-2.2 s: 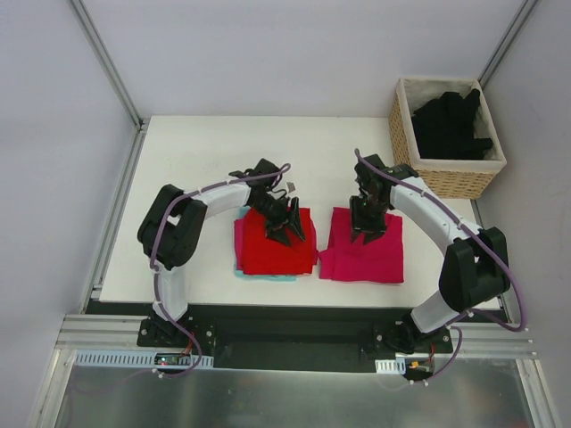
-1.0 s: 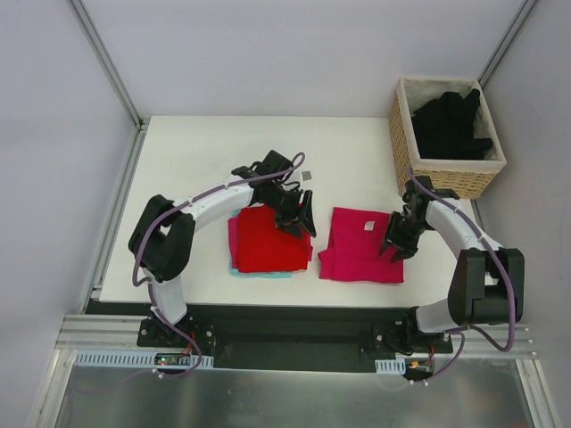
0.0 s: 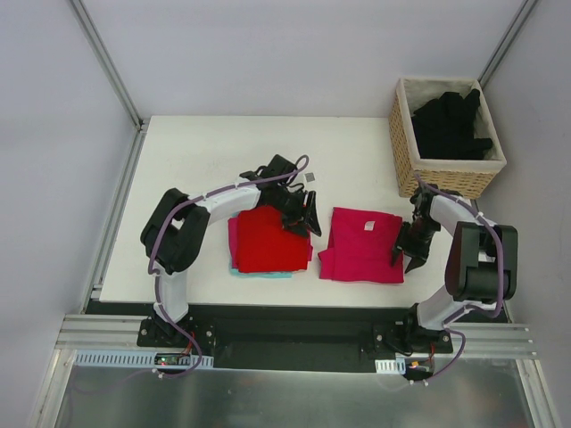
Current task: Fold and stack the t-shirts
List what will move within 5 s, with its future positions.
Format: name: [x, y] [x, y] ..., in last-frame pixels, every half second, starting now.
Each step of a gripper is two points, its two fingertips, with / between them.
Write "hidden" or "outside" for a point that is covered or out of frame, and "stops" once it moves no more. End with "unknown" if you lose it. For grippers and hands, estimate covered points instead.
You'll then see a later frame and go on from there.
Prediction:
folded magenta t-shirt with white label: [364, 246] [364, 246] [364, 246] [364, 246] [364, 246] [364, 246] [362, 246] [358, 244] [348, 226] [338, 216] [325, 192]
robot's left gripper: [310, 236]/[321, 234] [315, 235]/[326, 232] [315, 240]/[332, 236] [319, 241]/[335, 239] [321, 246]/[338, 247] [326, 248]/[340, 250] [333, 251]/[342, 252] [333, 250]/[334, 250] [324, 227]/[325, 227] [317, 214]/[318, 214] [310, 188]/[311, 188]
robot's right gripper: [393, 265]/[406, 270] [390, 259]/[401, 264] [390, 258]/[397, 262] [393, 257]/[399, 261] [395, 257]/[401, 260] [396, 257]/[401, 260] [394, 259]/[401, 262] [388, 261]/[388, 261] [383, 214]/[383, 214] [379, 213]/[379, 213] [368, 196]/[368, 196]

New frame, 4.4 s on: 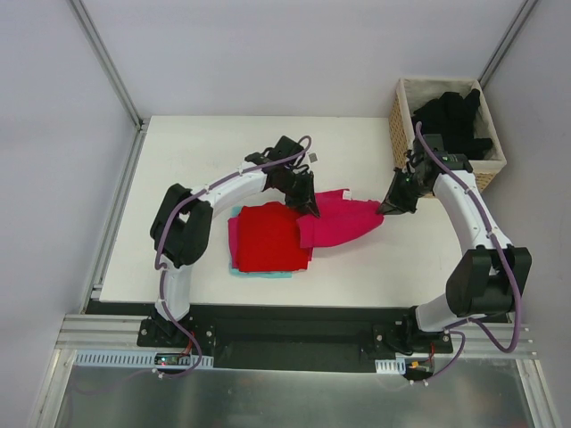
folded magenta t-shirt with white label: [339, 218] [326, 195] [303, 198] [284, 218] [275, 231] [274, 240] [273, 250] [268, 261] stops
robot's left gripper: [317, 215]/[318, 215] [312, 195]/[313, 195] [285, 185]/[286, 185] [266, 211]/[267, 211] [259, 224]/[260, 224] [254, 240]/[255, 240] [251, 250]/[252, 249] [254, 235]/[261, 233] [258, 225]/[265, 224] [245, 254]/[253, 251] [242, 255]/[250, 253]
robot's right gripper: [379, 213]/[379, 213] [371, 201]/[371, 201] [345, 184]/[345, 184] [333, 219]/[333, 219] [318, 242]/[318, 242] [320, 263]/[320, 263] [312, 271]/[312, 271] [312, 237]/[327, 235] [316, 236]/[330, 234] [308, 260]/[321, 258] [295, 257]/[306, 256]

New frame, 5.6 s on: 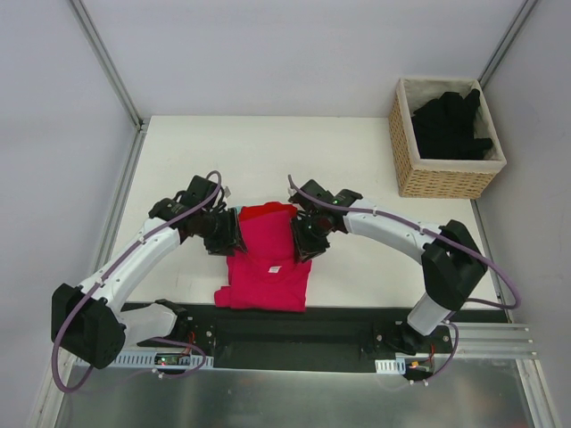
folded magenta t-shirt with white label: [267, 264] [267, 264] [267, 264] [267, 263] [267, 263] [267, 263] [267, 262] [267, 261] [268, 256] [269, 252] [267, 249]
robot's left gripper: [235, 253]/[246, 250] [235, 258]/[245, 255] [237, 258]/[248, 256] [242, 255]/[243, 255] [241, 254]/[242, 254] [241, 254]/[242, 254] [241, 253]/[242, 253] [241, 253]/[242, 253] [244, 242]/[245, 242] [246, 222]/[247, 222] [238, 218]/[239, 218]
robot's right gripper: [296, 262]/[302, 261] [295, 266]/[299, 265] [295, 266]/[295, 266] [294, 259]/[294, 259] [298, 263]/[311, 259] [299, 264]/[311, 260] [301, 261]/[306, 259] [306, 258]/[306, 258] [310, 235]/[310, 235] [313, 233]/[313, 233] [308, 226]/[308, 226]

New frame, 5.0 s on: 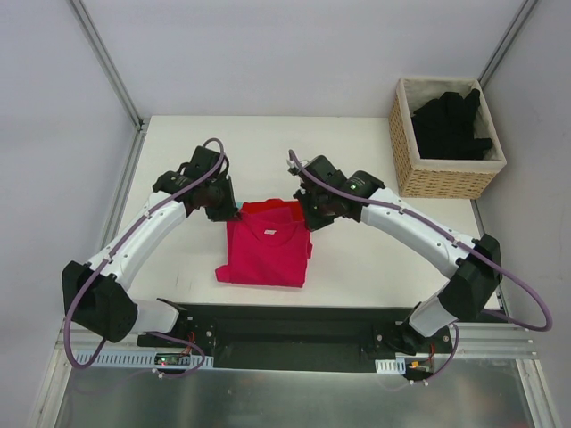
robot's left gripper: [237, 217]/[238, 217] [230, 222]/[231, 221] [230, 221]/[231, 220] [227, 218]/[228, 217] [221, 214]/[232, 211] [217, 192]/[241, 184] [217, 240]/[239, 233] [223, 251]/[242, 245] [227, 251]/[245, 245] [240, 248]/[243, 247] [240, 247]/[242, 246]
robot's right gripper: [308, 226]/[308, 226] [303, 228]/[303, 228] [299, 223]/[299, 223] [298, 210]/[298, 210] [292, 214]/[305, 209] [299, 182]/[325, 173] [306, 238]/[321, 236] [285, 247]/[299, 245] [281, 250]/[293, 247] [277, 248]/[288, 246] [276, 246]/[295, 240]

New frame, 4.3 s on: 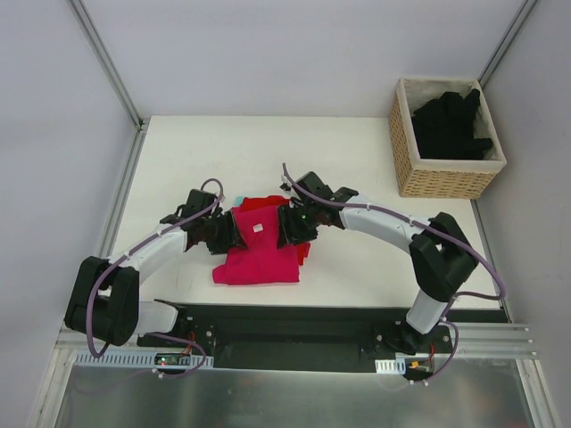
folded magenta t-shirt with white label: [260, 247] [260, 247] [260, 247] [260, 246] [260, 246] [260, 245] [259, 239] [259, 237] [256, 233] [254, 234] [254, 240]
stack of folded red, pink and light blue t-shirts: [270, 235] [270, 234] [270, 234] [269, 234] [269, 234] [269, 233] [264, 230] [262, 230] [258, 230] stops
robot's left gripper: [235, 250]/[245, 246] [239, 247]/[242, 246] [240, 247]/[242, 246] [240, 245]/[243, 244] [240, 245]/[243, 244] [240, 245]/[243, 244] [238, 235]/[241, 234] [236, 232]/[239, 231] [235, 224]/[238, 224] [236, 217]/[239, 216] [236, 219]/[239, 218]
robot's right gripper: [278, 247]/[290, 245] [275, 248]/[287, 246] [287, 245]/[306, 239] [285, 247]/[302, 241] [282, 247]/[296, 243] [289, 245]/[289, 245] [291, 241]/[291, 241] [292, 239]/[292, 238] stops

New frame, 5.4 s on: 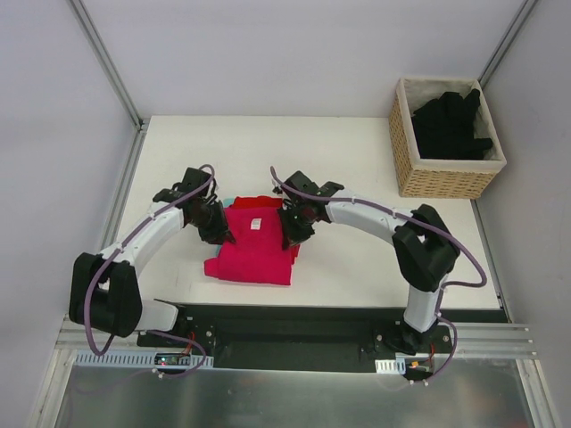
robot's left gripper: [231, 242]/[233, 241] [221, 252]/[240, 244] [214, 254]/[231, 247] [213, 271]/[227, 266] [215, 265]/[226, 261] [212, 261]/[223, 258] [219, 255]/[229, 253] [225, 253]/[226, 253] [224, 253]/[225, 253] [216, 251]/[222, 250] [216, 250]/[222, 249]

